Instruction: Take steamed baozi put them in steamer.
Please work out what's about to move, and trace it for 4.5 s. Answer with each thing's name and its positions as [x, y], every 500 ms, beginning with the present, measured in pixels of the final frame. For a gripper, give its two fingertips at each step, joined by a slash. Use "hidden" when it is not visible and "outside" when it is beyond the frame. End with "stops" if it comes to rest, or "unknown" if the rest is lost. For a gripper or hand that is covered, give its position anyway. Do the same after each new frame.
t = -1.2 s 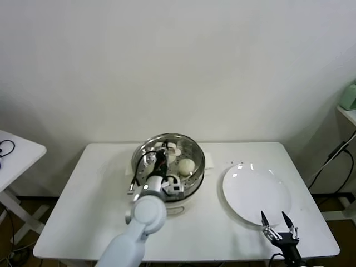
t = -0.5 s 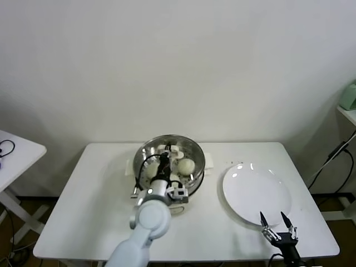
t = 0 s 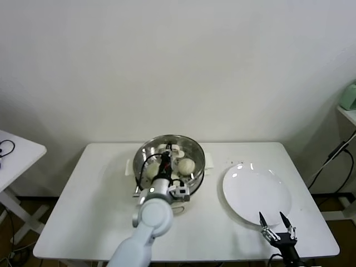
robot's left gripper: [169, 142]/[169, 144] [169, 143]/[169, 144] [168, 143]/[169, 145] [168, 141]/[169, 147] [166, 137]/[168, 153] [157, 139]/[162, 156] [121, 144]/[140, 159] [82, 173]/[108, 176] [70, 193]/[95, 191] [67, 203]/[92, 199]
robot's right gripper: [283, 213]/[262, 212] [283, 213]/[262, 212] [282, 212]/[262, 211] [282, 212]/[261, 211] [282, 213]/[261, 212] [280, 214]/[259, 213] [280, 214]/[259, 214] [279, 216]/[258, 216] stops

